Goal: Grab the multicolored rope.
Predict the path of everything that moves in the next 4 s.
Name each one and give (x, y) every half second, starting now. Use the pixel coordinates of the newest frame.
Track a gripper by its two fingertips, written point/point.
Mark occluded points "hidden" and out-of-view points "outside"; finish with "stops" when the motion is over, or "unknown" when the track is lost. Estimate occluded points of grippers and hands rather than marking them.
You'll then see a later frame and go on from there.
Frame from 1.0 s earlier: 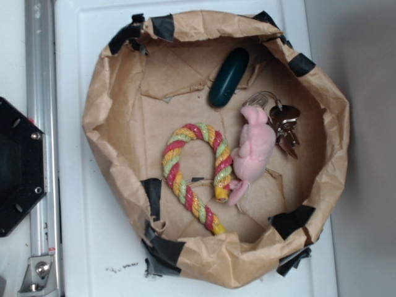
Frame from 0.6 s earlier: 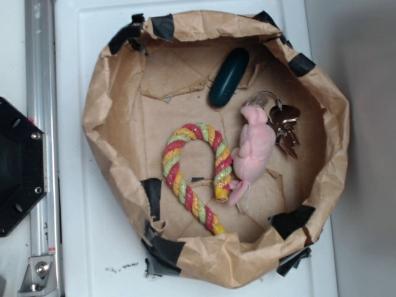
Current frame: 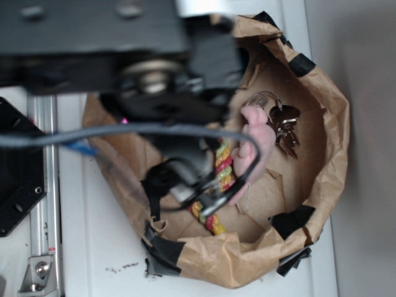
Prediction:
multicolored rope: (196, 171) (196, 171) (196, 171) (196, 171) (197, 172) (202, 168) (209, 170) (213, 173) (214, 154)
pink plush toy: (253, 150) (253, 150) (253, 150) (253, 150) (254, 150) (264, 142) (269, 144) (274, 148) (273, 148)
robot's right gripper: (134, 112)/(182, 177) (134, 114)/(184, 162) (146, 118)/(195, 162) (153, 141)/(198, 180) (160, 129)/(203, 160) (179, 125)/(222, 155) (191, 135)/(218, 160) (201, 142)/(217, 160) (207, 110)/(222, 134)

